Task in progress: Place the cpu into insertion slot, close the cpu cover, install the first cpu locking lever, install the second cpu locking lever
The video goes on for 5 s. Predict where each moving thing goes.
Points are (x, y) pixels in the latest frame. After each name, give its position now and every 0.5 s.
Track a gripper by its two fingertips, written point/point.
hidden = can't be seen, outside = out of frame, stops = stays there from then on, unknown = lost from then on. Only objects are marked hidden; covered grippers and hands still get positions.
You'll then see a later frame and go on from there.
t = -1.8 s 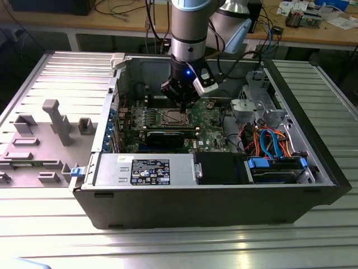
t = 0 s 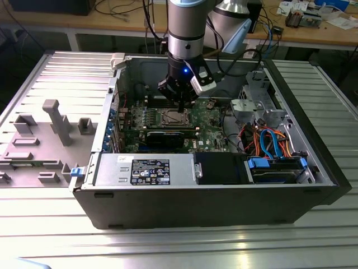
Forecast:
gripper: (181, 111)/(181, 111) (181, 111)/(181, 111) (181, 111)/(181, 111) (181, 111)/(180, 111) (179, 112)/(179, 112) (176, 113)/(176, 113) (174, 116)/(174, 116) (171, 120)/(171, 120) stops

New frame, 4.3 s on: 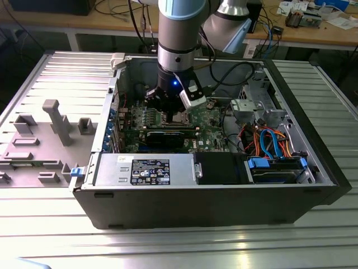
gripper: (170, 120)/(169, 120) (170, 120)/(169, 120) (170, 120)/(169, 120) (170, 120)/(169, 120) (169, 119)/(168, 119) (168, 121)/(168, 121) (167, 122)/(166, 122) (165, 123)/(164, 123) (162, 124)/(162, 124) stops

